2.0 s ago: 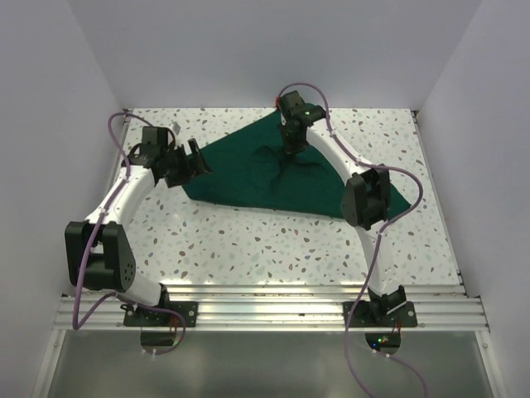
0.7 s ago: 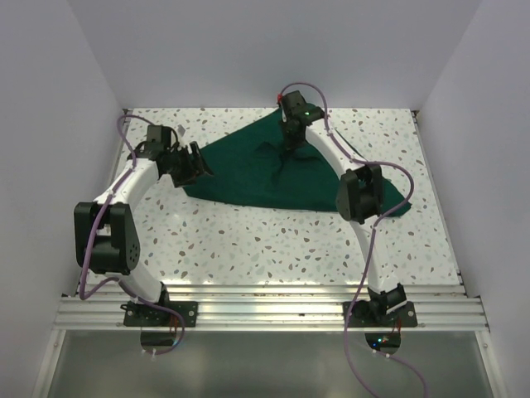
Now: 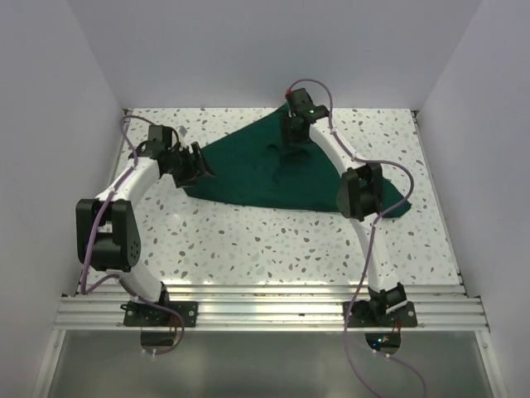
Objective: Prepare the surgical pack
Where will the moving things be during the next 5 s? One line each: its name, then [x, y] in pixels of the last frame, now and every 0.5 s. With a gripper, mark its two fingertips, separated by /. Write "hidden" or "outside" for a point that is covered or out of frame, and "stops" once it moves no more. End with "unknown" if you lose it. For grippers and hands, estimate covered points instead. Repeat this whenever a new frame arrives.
robot's left gripper: [198, 182]/[214, 175] [200, 180]/[214, 173] [211, 186]/[220, 181] [211, 187]/[220, 182] [205, 170]/[223, 163] [205, 181]/[221, 175] [205, 190]/[220, 184] [201, 196]/[216, 190] [204, 188]/[219, 182] [214, 199]/[227, 192] [201, 195]/[216, 188]
robot's right gripper: [288, 145]/[305, 142] [281, 141]/[293, 141] [271, 157]/[271, 157] [280, 147]/[281, 147] [296, 153]/[313, 155] [340, 176]/[360, 185] [336, 202]/[344, 206] [341, 213]/[348, 216] [347, 195]/[354, 198] [368, 210]/[376, 213] [371, 205]/[378, 207]

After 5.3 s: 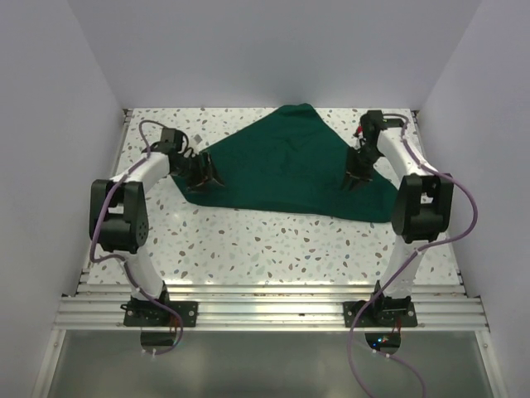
dark green surgical drape: [291, 169] [291, 170] [291, 171] [291, 171] [290, 173] [288, 174] [289, 179] stops
robot's left gripper: [211, 191]/[224, 184] [225, 211]/[234, 205] [220, 190]/[228, 184] [230, 205]/[238, 199] [226, 208]/[233, 203] [238, 206]/[245, 201] [228, 213]/[235, 207] [223, 208]/[231, 203] [219, 209]/[227, 203] stops
robot's right gripper: [343, 188]/[349, 190] [337, 217]/[341, 218] [346, 204]/[350, 206] [341, 205]/[345, 207] [339, 209]/[342, 210] [339, 211]/[341, 212] [338, 221]/[341, 222] [355, 214]/[357, 215] [373, 220]/[382, 224] [396, 207]/[415, 223] [391, 209]/[411, 227]

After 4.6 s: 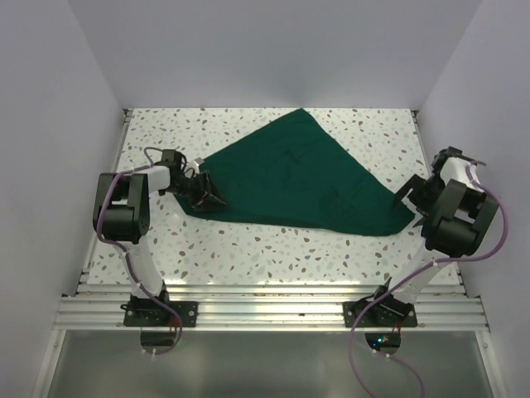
dark green surgical drape: [291, 180] [291, 180] [290, 180] [288, 179] [280, 176] [271, 174] [267, 173] stops
robot's left gripper: [219, 209]/[226, 203] [218, 210]/[226, 203] [218, 210]/[226, 203] [218, 210]/[226, 203] [212, 208]/[221, 201] [202, 193]/[213, 187] [200, 199]/[211, 193] [200, 199]/[211, 193] [199, 200]/[211, 194] [198, 199]/[211, 192] [203, 198]/[220, 188]
robot's right gripper: [394, 209]/[414, 226] [391, 209]/[410, 227] [394, 211]/[404, 221] [396, 210]/[396, 210] [369, 177]/[369, 177] [302, 166]/[302, 166] [272, 177]/[272, 177] [264, 191]/[264, 191] [259, 196]/[259, 196] [257, 201]/[259, 201] [250, 193]/[264, 191]

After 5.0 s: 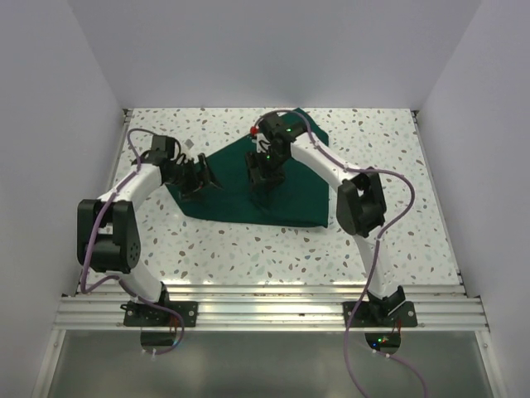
robot's left gripper: [205, 197]/[222, 187] [236, 201]/[248, 193] [245, 190]/[250, 186] [262, 192]/[267, 188] [266, 203]/[271, 200] [265, 205]/[270, 202] [257, 194]/[271, 188] [184, 169]/[199, 159] [159, 182]/[178, 176] [167, 183]/[187, 178] [187, 180]/[190, 179]
robot's right gripper: [251, 191]/[266, 189] [284, 175]/[286, 175] [261, 198]/[261, 198] [286, 197]/[286, 197] [300, 225]/[300, 225] [319, 227]/[319, 227] [327, 223]/[327, 223] [323, 202]/[324, 202] [320, 207]/[321, 208] stops

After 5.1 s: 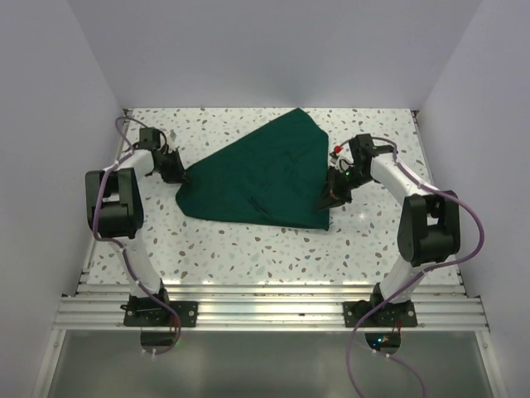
dark green surgical drape: [267, 175] [276, 173] [286, 172] [290, 172] [291, 172] [292, 172] stops
robot's left gripper: [190, 180]/[190, 180] [230, 158]/[230, 158] [274, 152]/[274, 152] [292, 161]/[292, 161] [311, 176]/[311, 176] [318, 182]/[318, 182] [320, 184]/[320, 184] [322, 188]/[330, 183] [298, 157]/[304, 157] [275, 198]/[276, 198] [266, 210]/[266, 210]
robot's right gripper: [315, 208]/[316, 209] [290, 207]/[290, 207] [279, 209]/[279, 209] [309, 193]/[309, 193] [331, 211]/[331, 211] [334, 218]/[334, 218] [333, 224]/[333, 224] [330, 225]/[330, 225] [340, 203]/[340, 203] [331, 196]/[331, 196] [333, 194]/[333, 194]

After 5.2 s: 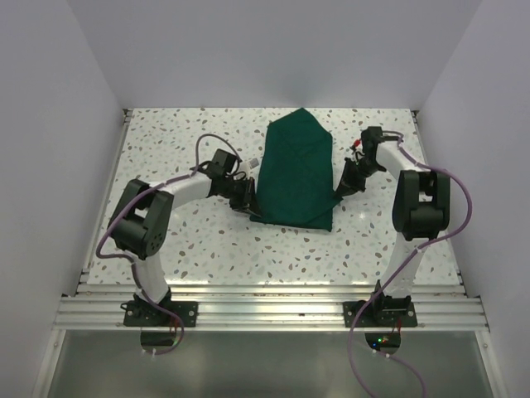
dark green surgical drape: [296, 172] [296, 172] [296, 172] [297, 173] [295, 174] [293, 174] [292, 174] [292, 174] [286, 173] stops
robot's left gripper: [261, 214]/[262, 214] [254, 208]/[256, 208] [245, 216]/[259, 221] [245, 213]/[254, 216] [243, 215]/[244, 215] [241, 194]/[248, 196] [284, 166]/[284, 166] [266, 171]/[266, 171] [256, 179]/[256, 179] [264, 154]/[264, 154] [254, 162]/[254, 162]
robot's right gripper: [335, 198]/[335, 198] [337, 202]/[337, 202] [335, 200]/[338, 202] [334, 200]/[337, 201] [332, 195]/[335, 196] [322, 192]/[324, 194] [307, 176]/[307, 176] [299, 178]/[300, 178] [292, 178]/[292, 179] [302, 160]/[302, 160] [309, 167]/[310, 167]

